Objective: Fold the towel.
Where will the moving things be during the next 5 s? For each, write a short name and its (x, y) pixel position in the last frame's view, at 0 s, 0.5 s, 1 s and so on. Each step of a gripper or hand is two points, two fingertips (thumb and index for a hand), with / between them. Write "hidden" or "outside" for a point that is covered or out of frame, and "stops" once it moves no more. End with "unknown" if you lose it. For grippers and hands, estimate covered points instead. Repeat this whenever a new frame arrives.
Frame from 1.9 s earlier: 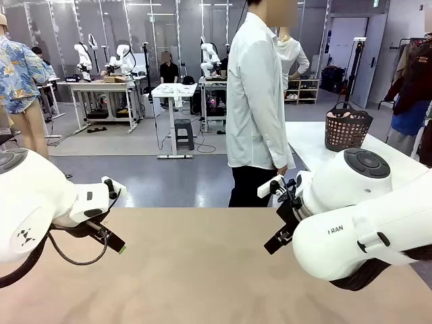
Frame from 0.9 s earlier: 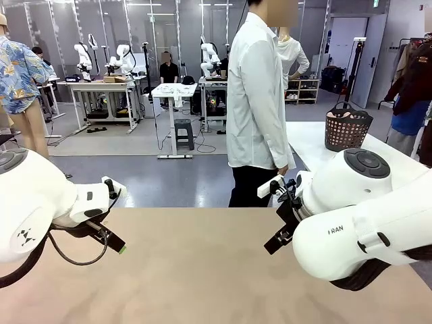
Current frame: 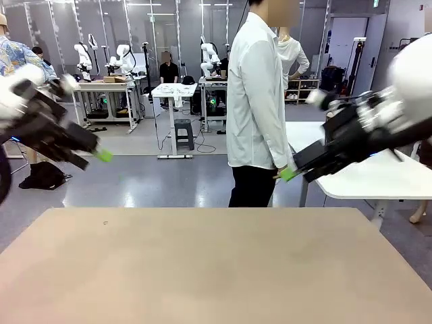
black perforated basket: (348, 129) (348, 129) (348, 129) (348, 129) (344, 129) (307, 133) (274, 152) (307, 192) (320, 207) stops
pink towel: hidden hidden (346, 130) (346, 130) (343, 130) (306, 133) (274, 151) (307, 191) (317, 214) (274, 221) (221, 225)
hand on the left: (284, 174)/(277, 178) (289, 171)/(281, 176) (306, 159)/(300, 165) (340, 117)/(338, 124) (340, 119)/(346, 129) (287, 122)/(294, 130) (243, 128)/(249, 142) (276, 134)/(283, 143) (313, 185)/(318, 190) (266, 203)/(263, 211) (198, 211)/(186, 222)
hand on the right: outside outside outside outside outside (277, 113)/(282, 117) (272, 126)/(278, 128) (308, 159)/(315, 157) (322, 175)/(328, 170) (325, 177)/(330, 172) (327, 176)/(331, 172)
robot's left gripper: (114, 169)/(92, 171) outside outside outside stops
robot's right gripper: (301, 185)/(278, 184) (383, 168)/(383, 140) outside outside stops

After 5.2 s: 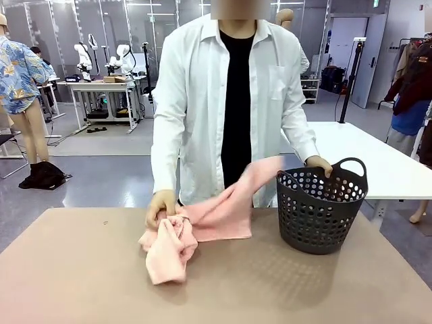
pink towel: (199, 226) (186, 237) (179, 242) (172, 247) (174, 242) (183, 223) (199, 180) (187, 240) (182, 243) (182, 234) (183, 228)
hand on the left: (171, 215)/(156, 226) (184, 203)/(158, 216) (196, 200)/(180, 214) (209, 196)/(202, 211) (218, 188)/(216, 200) (187, 140)/(184, 148) (140, 34)/(146, 42) (119, 161)/(127, 175) (90, 178)/(99, 197) (90, 158)/(92, 176) (92, 148)/(91, 165)
hand on the right: (328, 176)/(331, 172) (319, 166)/(327, 167) (291, 171)/(294, 172) (264, 177)/(260, 178) (247, 153)/(241, 159) (256, 128)/(251, 135) (277, 33)/(272, 41) (262, 162)/(257, 171) (271, 174)/(267, 186) (273, 159)/(268, 171) (273, 151)/(269, 163)

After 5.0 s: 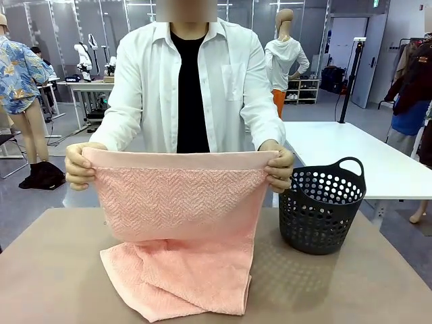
hand on the right: (273, 151)/(269, 163) (275, 148)/(270, 161) (279, 147)/(274, 160) (282, 148)/(277, 160) (284, 149)/(279, 161) (285, 148)/(280, 161) (285, 147)/(280, 160) (286, 147)/(281, 160) (285, 146)/(279, 159) stops
robot's left gripper: outside outside outside outside (23, 146)/(16, 118) (72, 138)/(78, 106) (84, 145)/(98, 114) (90, 163)/(106, 133) (93, 180)/(108, 151) (105, 191)/(110, 179) (112, 184)/(113, 180)
robot's right gripper: outside (416, 136)/(419, 135) (381, 144)/(379, 150) (380, 143)/(380, 149) (340, 131)/(345, 154) (294, 118)/(303, 147) (264, 118)/(268, 145) (258, 123)/(258, 150) (255, 138)/(255, 164) (255, 166)/(255, 181) (255, 173)/(255, 176)

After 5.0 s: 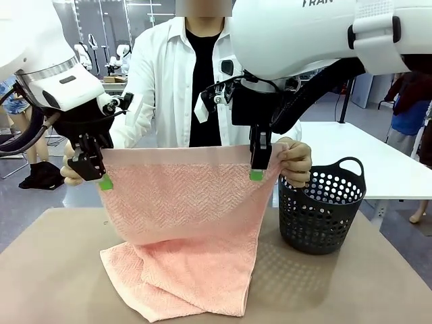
pink towel: (187, 227) (186, 228) (186, 228) (186, 228) (187, 228) (189, 213) (187, 191) (178, 199) (178, 200) (185, 181) (192, 162)
hand on the left: (97, 151)/(91, 165) (95, 153)/(90, 167) (95, 153)/(91, 168) (97, 166)/(93, 183) (99, 186)/(95, 205) outside (179, 126)/(175, 138) outside outside outside (138, 61)/(139, 72)

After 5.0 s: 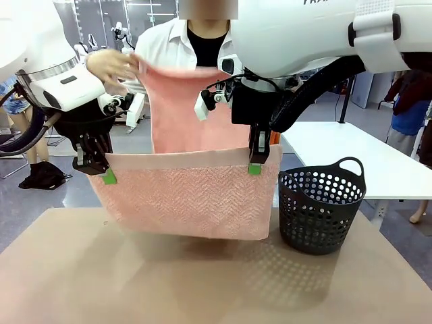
pink towel: (192, 162) (186, 193) (182, 206) (182, 207) (182, 207) (184, 206) (185, 205) (184, 204) stops
hand on the left: (138, 61)/(139, 72) (112, 133)/(109, 147) (85, 144)/(81, 161) (85, 145)/(83, 161) (84, 145)/(83, 161) (88, 144)/(86, 159) (88, 142)/(87, 155) (84, 141)/(85, 149) (81, 138)/(79, 145) (79, 137)/(76, 143) (80, 137)/(75, 142)
hand on the right: outside (276, 133)/(280, 146) (275, 139)/(282, 157) (272, 141)/(276, 159) (271, 140)/(274, 156) (274, 139)/(275, 155) (276, 138)/(277, 153) (276, 137)/(277, 149) (279, 135)/(278, 146) (280, 134)/(278, 144) (279, 134)/(276, 143)
robot's left gripper: (113, 182)/(113, 181) (113, 182)/(113, 181) (113, 182)/(113, 181) (113, 182)/(113, 181) (113, 183)/(113, 181) (105, 190)/(117, 163) (108, 176)/(119, 148) (110, 157)/(121, 125) (112, 162)/(122, 132) (117, 170)/(120, 159) (119, 167)/(120, 167)
robot's right gripper: (254, 173)/(254, 174) (254, 173)/(254, 174) (254, 173)/(254, 174) (254, 173)/(254, 174) (254, 173)/(254, 174) (255, 155)/(254, 179) (255, 141)/(255, 168) (253, 126)/(254, 156) (252, 131)/(254, 159) (253, 153)/(254, 168) (255, 163)/(255, 166)

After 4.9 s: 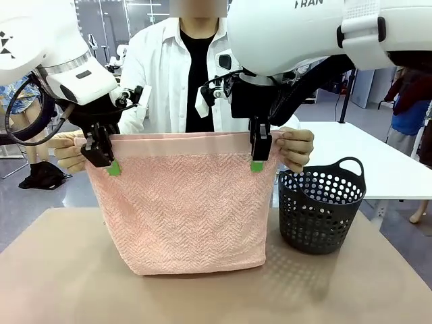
pink towel: (182, 201) (182, 202) (182, 202) (182, 202) (182, 203) (182, 203) (182, 198) (182, 182) (180, 177) (182, 176) (181, 180)
hand on the left: (80, 137)/(76, 142) (80, 136)/(75, 142) (80, 136)/(75, 142) (82, 141)/(80, 155) (107, 219)/(109, 236) outside outside outside (123, 134)/(117, 142) (96, 130)/(90, 139) (85, 130)/(80, 142)
hand on the right: (279, 134)/(276, 142) (279, 136)/(276, 144) (278, 136)/(275, 144) (280, 140)/(281, 154) outside outside outside outside outside (272, 126)/(279, 134) (272, 126)/(281, 135)

